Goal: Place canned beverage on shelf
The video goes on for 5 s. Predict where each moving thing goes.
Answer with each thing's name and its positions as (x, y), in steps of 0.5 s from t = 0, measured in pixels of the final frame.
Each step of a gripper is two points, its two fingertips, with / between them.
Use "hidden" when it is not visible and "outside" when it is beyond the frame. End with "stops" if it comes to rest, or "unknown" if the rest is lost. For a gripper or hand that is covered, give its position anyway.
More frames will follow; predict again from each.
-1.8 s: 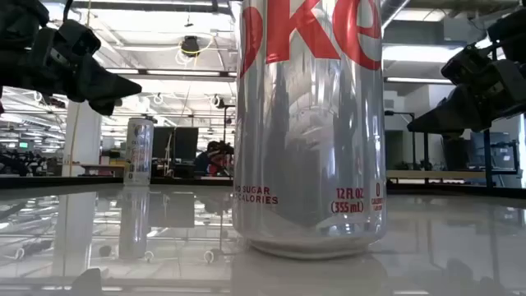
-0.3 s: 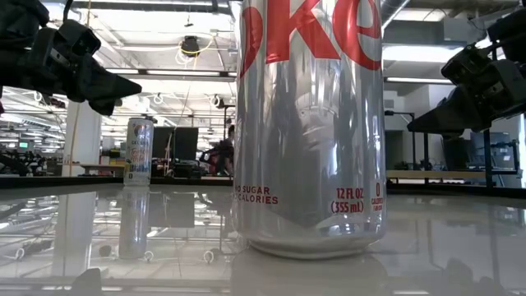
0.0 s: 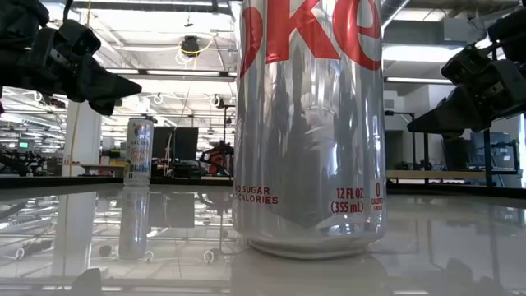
robot's left gripper: (138, 89)/(138, 89) (138, 88)/(138, 88) (139, 88)/(139, 88) (144, 95)/(144, 95) (145, 94)/(145, 94) (146, 74)/(146, 73) (145, 56)/(141, 44) (72, 22)/outside outside outside outside
robot's right gripper: (413, 130)/(411, 132) (413, 130)/(411, 132) (413, 130)/(411, 132) (413, 130)/(411, 132) (401, 82)/(399, 85) (399, 45)/(396, 48) (400, 20)/(398, 23) (401, 20)/(399, 23) (401, 16)/(399, 19) (400, 19)/(398, 21) (399, 21)/(398, 23)

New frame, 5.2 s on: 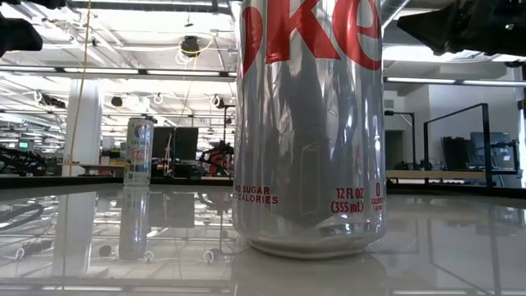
silver Diet Coke can: hidden hidden hidden hidden (50, 105) (131, 103) (151, 122) (171, 141) (182, 152) stops
robot's left gripper: outside outside outside outside (52, 93)/(7, 71) (170, 102)/(149, 89) (185, 128)/(166, 118) (186, 128)/(166, 114) (170, 115)/(151, 102) (185, 67)/(179, 57) (182, 70)/(175, 59)
robot's right gripper: (399, 21)/(398, 23) (399, 21)/(398, 23) (399, 21)/(398, 24) (397, 24)/(396, 26) (398, 19)/(397, 22) (393, 26)/(392, 29) (399, 39)/(397, 41) (399, 43)/(398, 45) (399, 41)/(398, 44) (361, 16)/(360, 20) (273, 10)/(277, 18)

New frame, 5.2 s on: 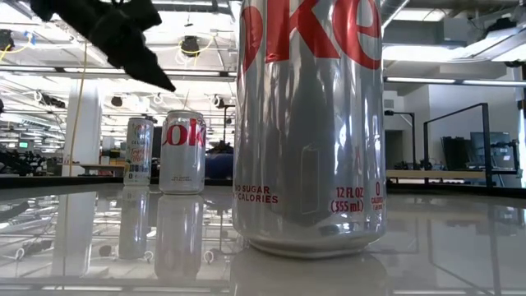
silver Diet Coke can: (182, 152) (182, 152) (184, 152) (186, 152) (186, 152) (186, 152) (186, 152) (191, 145) (199, 132) hidden hidden
robot's left gripper: (175, 90)/(169, 83) (164, 115)/(158, 114) (169, 132)/(161, 136) (171, 131)/(163, 136) (171, 132)/(163, 136) (171, 131)/(163, 136) (171, 132)/(163, 136) (171, 132)/(163, 136) (170, 119)/(164, 123) (167, 105)/(162, 106) (172, 106)/(168, 106)
robot's right gripper: (240, 30)/(245, 40) (180, 70)/(188, 82) (180, 75)/(190, 90) (183, 79)/(195, 95) (178, 108)/(191, 120) (175, 106)/(189, 118) (176, 108)/(191, 119) (178, 110)/(190, 119) (192, 97)/(199, 107) (245, 13)/(242, 27) (304, 46)/(301, 56)

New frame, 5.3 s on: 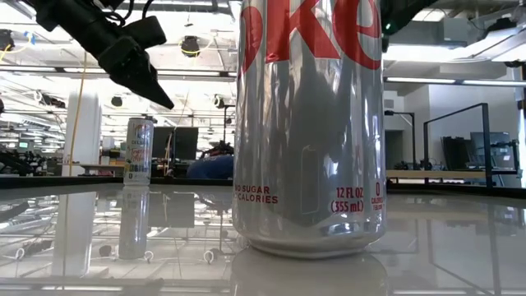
robot's left gripper: (174, 106)/(170, 104) (174, 106)/(171, 103) (174, 106)/(171, 103) (173, 106)/(170, 104) (173, 106)/(169, 105) (182, 95)/(172, 89) (189, 78)/(173, 69) stops
robot's right gripper: (299, 91)/(298, 97) (299, 113)/(298, 118) (295, 119)/(295, 124) (296, 122)/(297, 129) (303, 88)/(305, 100) outside outside outside outside/(311, 24) outside/(313, 20) outside/(307, 56)

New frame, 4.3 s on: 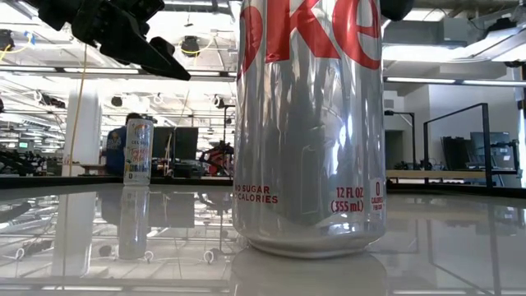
silver Diet Coke can: (310, 122) (313, 121) (317, 101) (370, 61) (340, 95) (322, 116) (313, 130) (307, 138) stops
robot's left gripper: (189, 76)/(170, 67) (189, 76)/(170, 67) (189, 77)/(170, 68) (188, 78)/(167, 71) (191, 77)/(175, 68) (194, 72)/(179, 63) (195, 71)/(178, 63) (194, 72)/(179, 63) (194, 73)/(178, 64) (205, 57)/(183, 38) (272, 63)/(255, 40)
robot's right gripper: outside/(313, 18) outside/(308, 58) outside/(306, 50) outside/(368, 13) (327, 65)/(330, 78) (302, 100)/(307, 110) (298, 112)/(303, 123) (297, 110)/(303, 122) (298, 91)/(304, 104) (345, 12)/(343, 46) outside/(365, 15)

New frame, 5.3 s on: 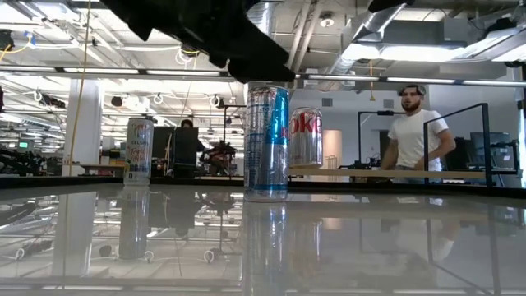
blue and silver Red Bull can: (267, 143) (267, 143) (268, 143) (243, 130) (221, 126) (220, 129) (225, 130) (227, 131) (228, 131) (230, 131) (237, 131)
robot's left gripper: (294, 75)/(288, 59) (280, 106)/(279, 99) (281, 115)/(282, 109) (276, 83)/(249, 76) (248, 74)/(202, 67) (271, 82)/(222, 58) (244, 88)/(240, 44) (237, 93)/(239, 56) (244, 90)/(250, 50) (248, 112)/(253, 91) (265, 100)/(254, 96)
robot's right gripper: outside/(372, 11) outside/(372, 14) outside/(371, 15) outside/(372, 15) outside/(367, 28) (375, 2)/(367, 29) (380, 7)/(370, 33) (379, 7)/(370, 33) (378, 7)/(370, 33) (377, 8)/(369, 33) (376, 11)/(369, 35)

